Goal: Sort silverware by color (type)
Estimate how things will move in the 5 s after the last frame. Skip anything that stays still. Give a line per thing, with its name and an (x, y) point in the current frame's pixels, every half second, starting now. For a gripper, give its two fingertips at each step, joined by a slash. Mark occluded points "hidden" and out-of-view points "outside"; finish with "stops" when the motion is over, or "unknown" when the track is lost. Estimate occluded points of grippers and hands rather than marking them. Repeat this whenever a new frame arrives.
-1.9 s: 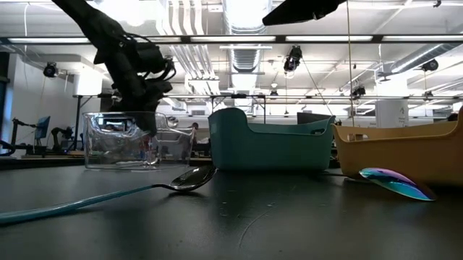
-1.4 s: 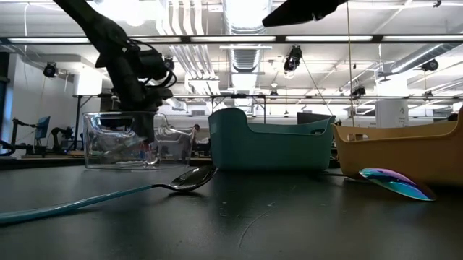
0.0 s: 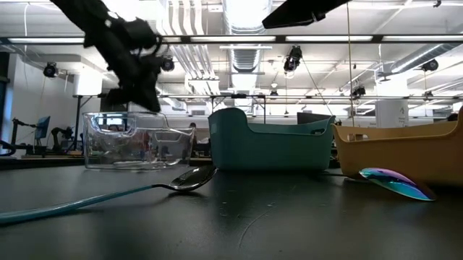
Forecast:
left gripper: (156, 113)/(160, 110) (164, 88)/(165, 87) (171, 63)/(170, 64) (179, 38)/(176, 41) (180, 39)/(177, 42) (180, 37)/(177, 40) (181, 32)/(179, 36) (182, 31)/(179, 35) stops
right gripper: (263, 22)/(265, 27) (268, 36)/(272, 44) (273, 49)/(279, 61) (278, 62)/(286, 79) (303, 22)/(349, 52) outside outside outside outside outside outside

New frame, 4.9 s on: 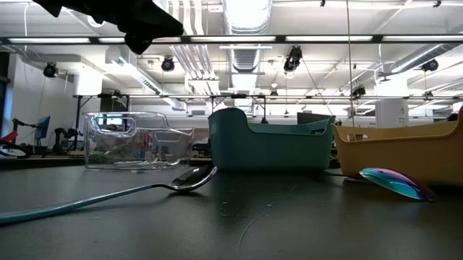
iridescent spoon: (389, 183) (389, 183) (389, 183) (389, 183) (389, 183) (389, 183) (388, 183) (384, 182) (357, 183) (315, 185) (272, 176)
iridescent spoon: (420, 185) (420, 185) (420, 185) (420, 185) (418, 185) (417, 185) (414, 184) (402, 182) (391, 177) (385, 170) (376, 156)

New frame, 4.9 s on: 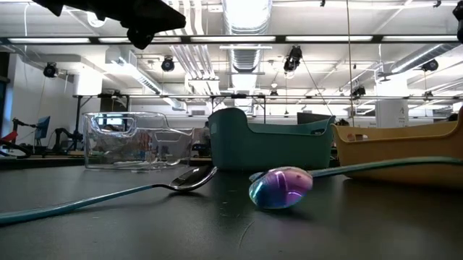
iridescent spoon: (281, 187) (246, 155) (224, 166) (214, 180) (218, 184) stops
iridescent spoon: (380, 165) (368, 136) (362, 135) (357, 128) (343, 78) (307, 36) (273, 54) (261, 63) (248, 65) (231, 38) (216, 28)
left gripper: (186, 21)/(184, 25) (186, 21)/(184, 25) (186, 21)/(184, 25) (192, 16)/(191, 21) (208, 7)/(206, 14) (209, 8)/(215, 22) (204, 25)/(223, 48) (224, 55)/(238, 75) (240, 75)/(244, 84) (225, 45)/(223, 50) (204, 34)/(202, 38)
right gripper: outside outside outside outside outside (384, 21)/(391, 31) (336, 31)/(341, 42) (317, 39)/(321, 52) (295, 41)/(300, 55) (275, 30)/(281, 39) outside

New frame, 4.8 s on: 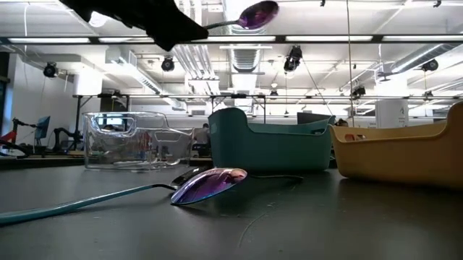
iridescent spoon: (221, 25) (208, 31) (206, 38) (208, 38) (226, 73) (260, 96) (258, 107) (256, 118) (253, 125) (254, 128) (254, 130)
left gripper: (208, 32)/(206, 36) (198, 37)/(196, 40) (199, 44)/(197, 47) stops
right gripper: outside (253, 6)/(258, 7) (226, 28)/(239, 40) (226, 29)/(231, 40) (247, 60)/(252, 68) (277, 77)/(282, 86) (273, 89)/(279, 97) (270, 100)/(275, 108) (266, 107)/(272, 115) (267, 111)/(273, 119) (267, 113)/(273, 121)

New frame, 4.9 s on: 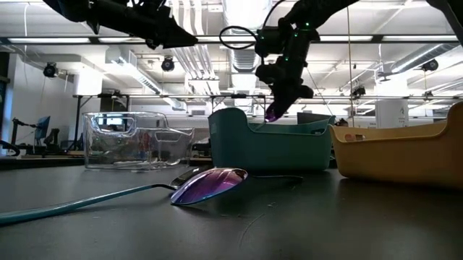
left gripper: (198, 41)/(196, 44) (198, 41)/(196, 44) (198, 41)/(196, 44) (198, 41)/(196, 44) (196, 48)/(193, 53) (180, 55)/(178, 65) (146, 49)/(145, 70) (111, 61)/(107, 84) outside outside outside
right gripper: (268, 113)/(273, 121) (266, 113)/(272, 121) (268, 114)/(275, 120) (270, 116)/(279, 119) (264, 101)/(272, 103) (241, 65)/(247, 70) (228, 49)/(232, 56) (233, 48)/(237, 55) (236, 46)/(239, 52) stops

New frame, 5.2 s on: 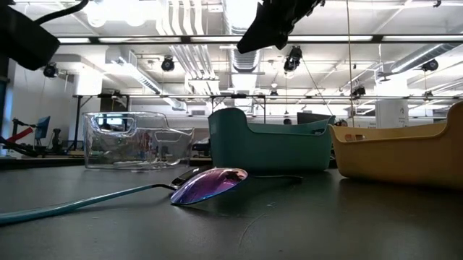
silver spoon with white handle: hidden hidden hidden hidden hidden (9, 176) (10, 166) (14, 133) (42, 99) (72, 84) (94, 79)
left gripper: outside outside outside outside outside outside outside (0, 119)/(1, 117) (32, 104)/(41, 101) (70, 91)/(82, 87) (96, 86)/(106, 81)
right gripper: (237, 47)/(240, 53) (237, 48)/(240, 54) (237, 49)/(241, 55) (239, 53)/(242, 59) (239, 53)/(242, 59) (239, 53)/(242, 59) (239, 54)/(244, 60) (240, 55)/(245, 62) (239, 53)/(243, 60) (229, 46)/(231, 57) (213, 42)/(215, 61)

